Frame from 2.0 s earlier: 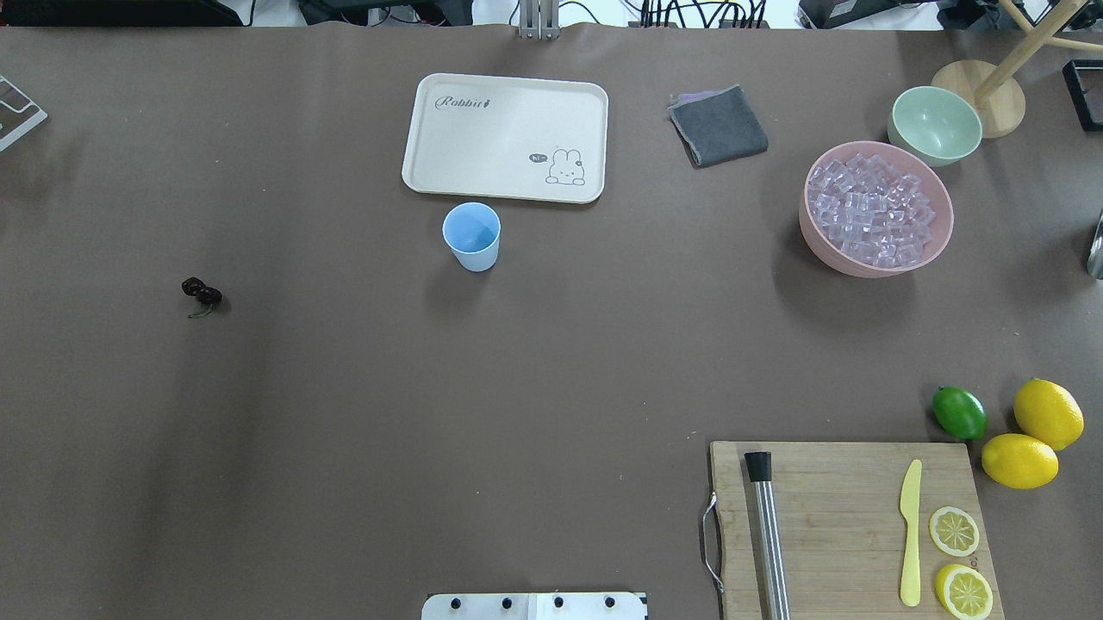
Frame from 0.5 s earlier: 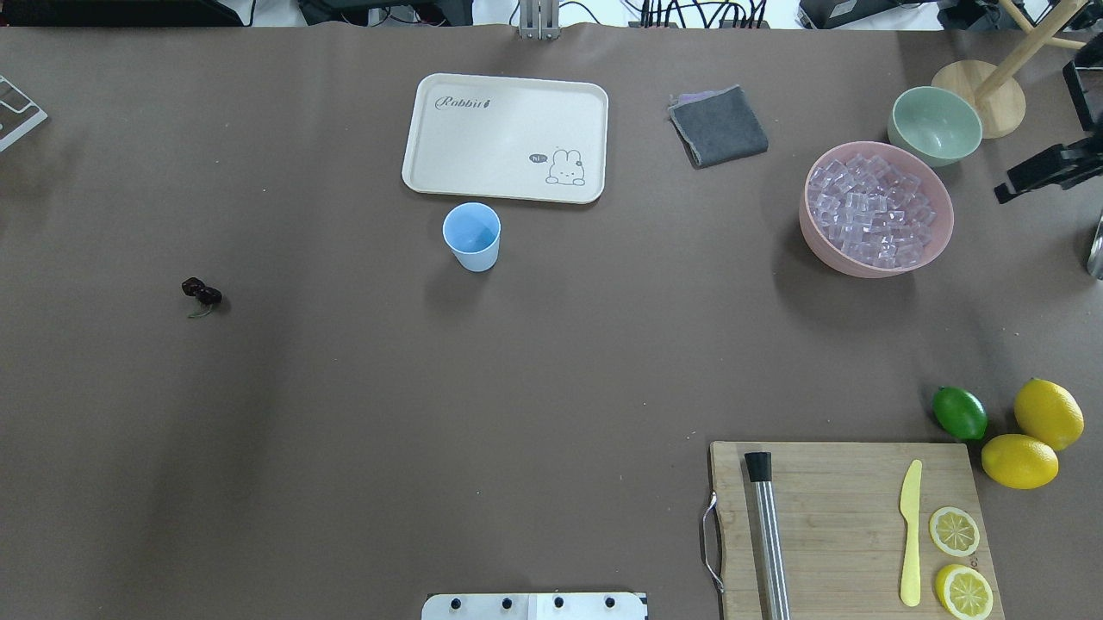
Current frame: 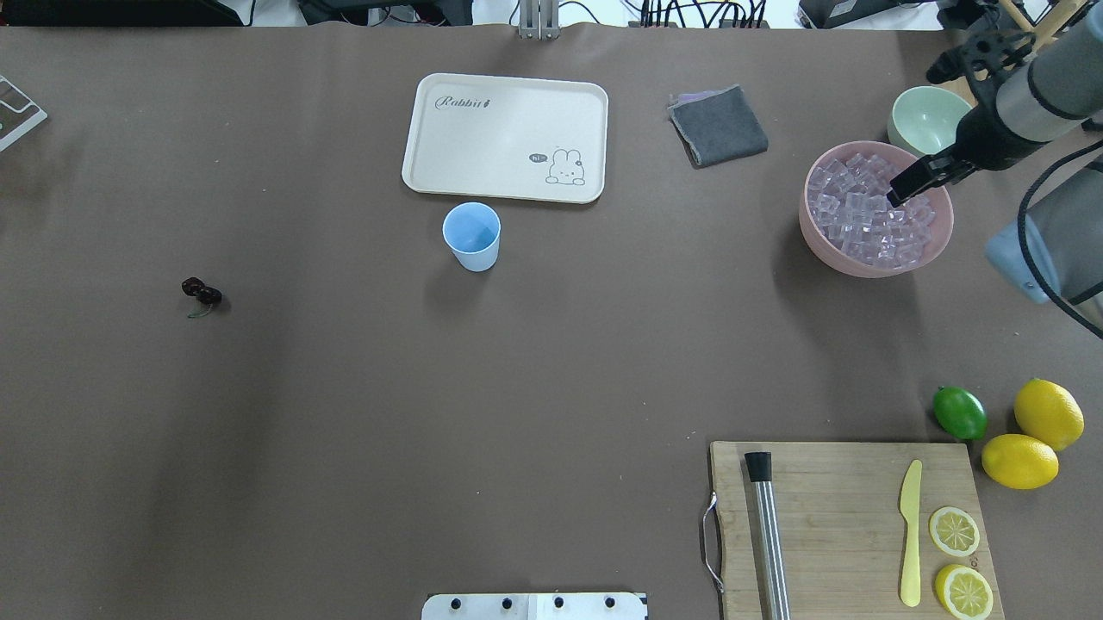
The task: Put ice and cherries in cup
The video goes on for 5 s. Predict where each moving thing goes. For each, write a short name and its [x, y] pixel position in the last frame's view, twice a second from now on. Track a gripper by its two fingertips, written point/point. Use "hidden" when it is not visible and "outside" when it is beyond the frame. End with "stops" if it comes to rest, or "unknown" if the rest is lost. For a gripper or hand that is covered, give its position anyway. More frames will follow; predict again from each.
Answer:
clear ice cube: [850, 229] [850, 229] [850, 229] [850, 229] [850, 229] [830, 203] [767, 187] [627, 201] hidden hidden hidden
robot's right gripper: [868, 209]/[921, 186] [844, 227]/[893, 203] [840, 235]/[884, 212] [846, 235]/[872, 222] [846, 230]/[868, 218] [833, 197]/[857, 187] [734, 186]/[764, 181] [588, 206]/[620, 209] [492, 206]/[521, 217] [464, 210]/[492, 223] [457, 218]/[484, 230]

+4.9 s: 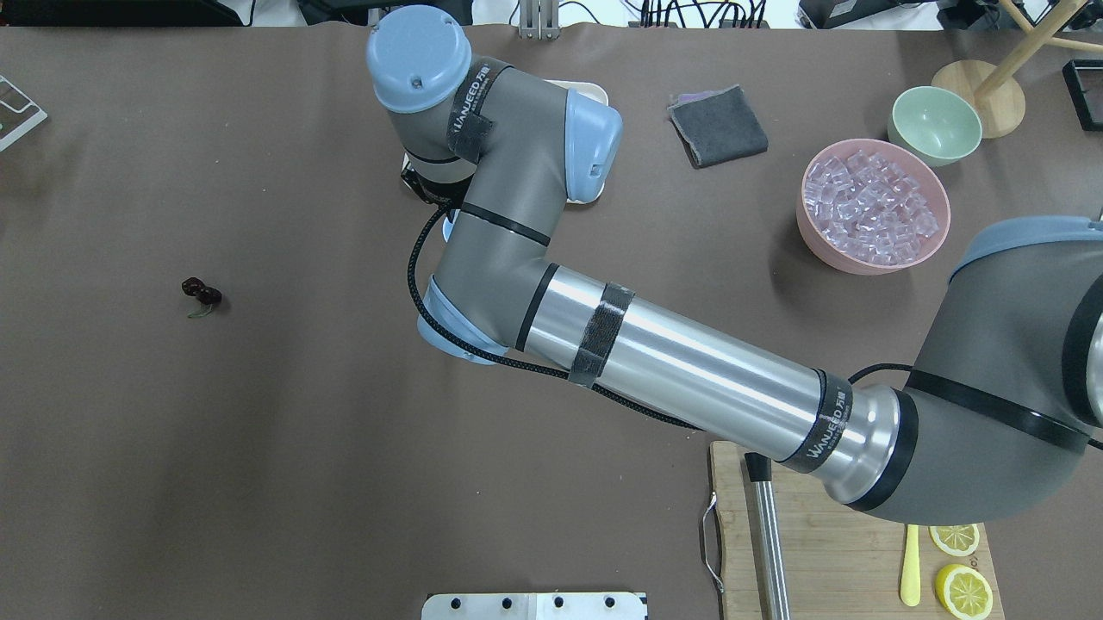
clear ice cube: [867, 245] [867, 245] [867, 245] hidden hidden hidden hidden [867, 245] [867, 245] [865, 243] [857, 223]
robot's right gripper: [457, 217]/[485, 229] [448, 212]/[491, 230] [462, 203]/[525, 228] [601, 227]/[668, 232] [794, 220]/[856, 201] [870, 217]/[924, 191] [869, 232]/[916, 207] [873, 243]/[907, 226] [867, 250]/[898, 236] [872, 250]/[889, 242] [868, 233]/[883, 227]

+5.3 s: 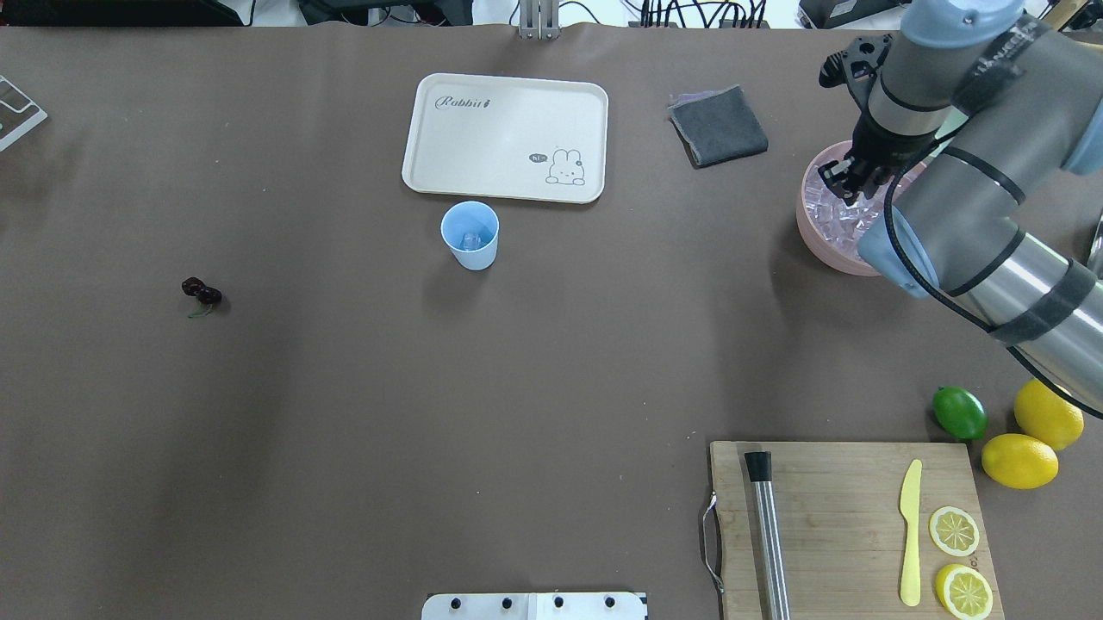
clear ice cube: [848, 198] hidden hidden hidden hidden [460, 241] stops
robot's left gripper: outside outside outside outside outside outside outside outside [23, 174]/[97, 174] [168, 243]/[233, 253] [168, 269]/[230, 282]
robot's right gripper: [841, 202]/[856, 197] [683, 184]/[699, 183] [515, 186]/[531, 188] [461, 203]/[477, 206] [455, 205]/[477, 210] [461, 198]/[527, 211] [619, 179]/[686, 182] [829, 137]/[894, 128] outside outside outside

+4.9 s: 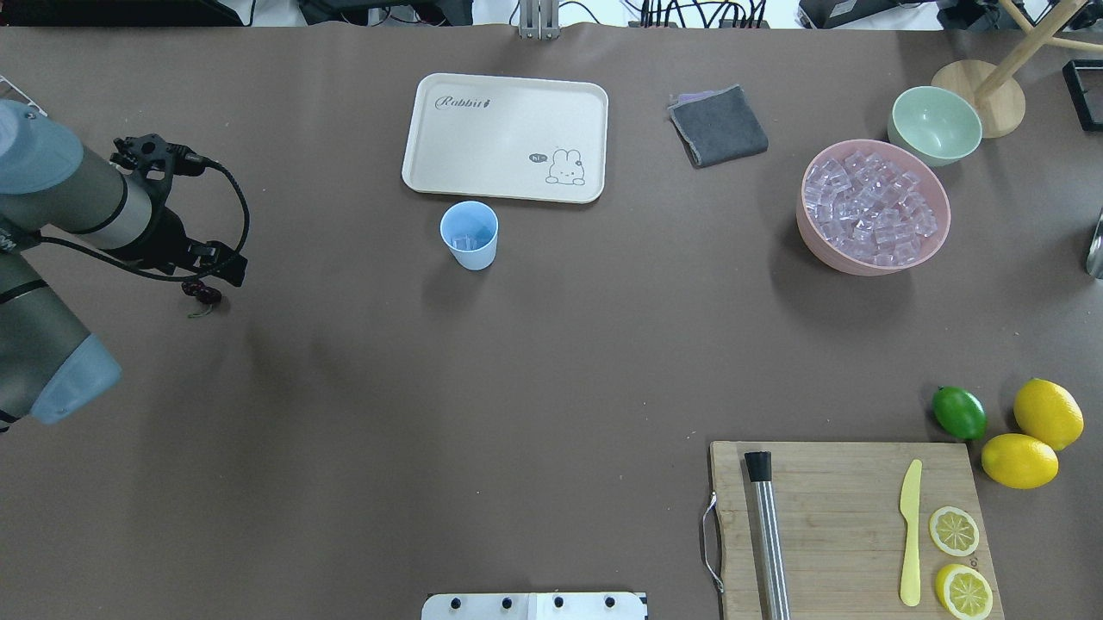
pair of dark cherries: [202, 294] [203, 295] [204, 296] [205, 294] [215, 279] [268, 223] [370, 195] [464, 219] [472, 237] stops
robot's left gripper: [174, 264]/[236, 276] [169, 277]/[224, 295] [195, 278]/[235, 293] [200, 276]/[220, 283] [196, 264]/[210, 269] [258, 199]/[274, 203] [392, 169]/[409, 170] [456, 196]/[475, 197] [443, 199]/[495, 201] [323, 170]/[392, 169] [73, 137]/[144, 143]

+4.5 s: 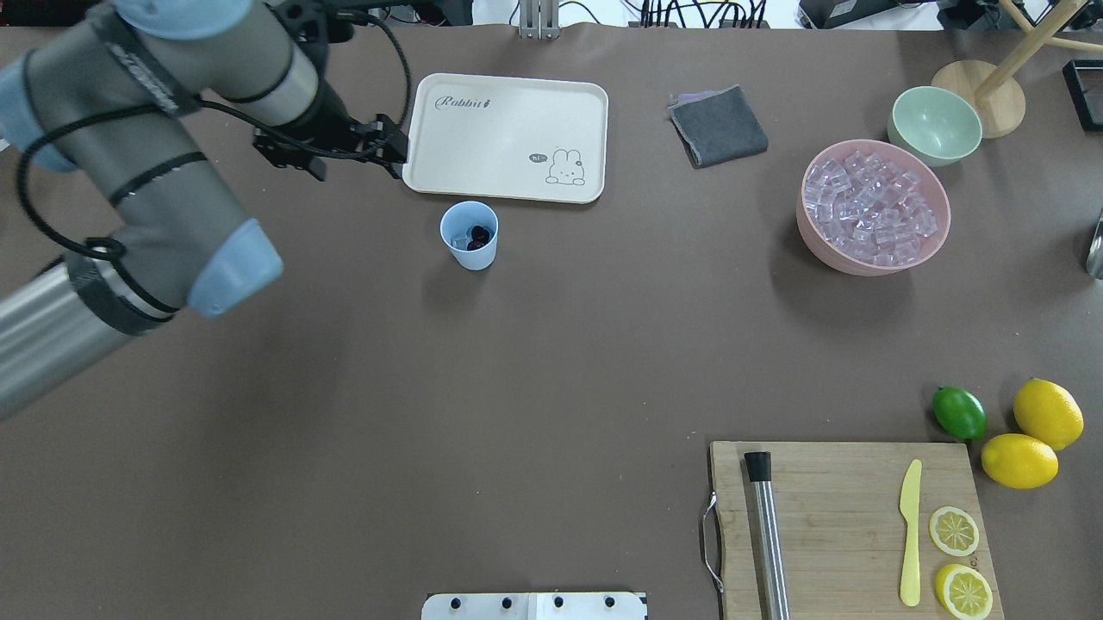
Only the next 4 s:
robot's left gripper: [326, 170]/[395, 170] [78, 137]/[149, 143] outside outside outside outside stops

